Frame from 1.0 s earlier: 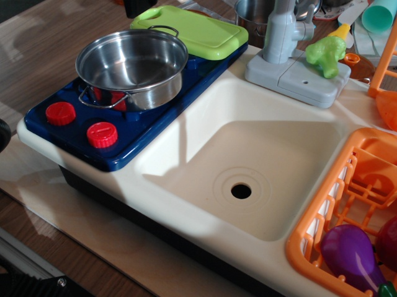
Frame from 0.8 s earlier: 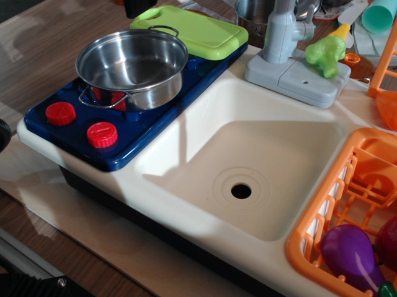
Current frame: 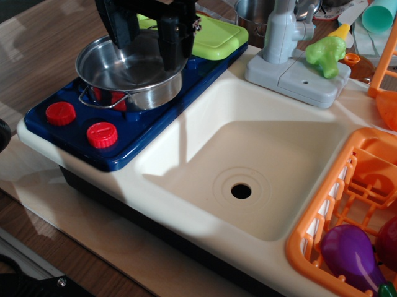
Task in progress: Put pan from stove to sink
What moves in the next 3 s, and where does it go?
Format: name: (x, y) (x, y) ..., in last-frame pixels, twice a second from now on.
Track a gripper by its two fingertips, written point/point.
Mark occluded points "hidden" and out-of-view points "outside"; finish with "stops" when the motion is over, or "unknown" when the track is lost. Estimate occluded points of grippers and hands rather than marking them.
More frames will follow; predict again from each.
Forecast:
small steel pan: (132, 69) (132, 69) (132, 69) (133, 71) (151, 85) (210, 113) (260, 178)
black robot gripper: (120, 48)/(169, 69) (129, 69)/(177, 90) (133, 86)/(181, 106) (154, 96)/(176, 111) (185, 108)/(202, 119) (242, 128)/(265, 142) (259, 135)/(305, 161)

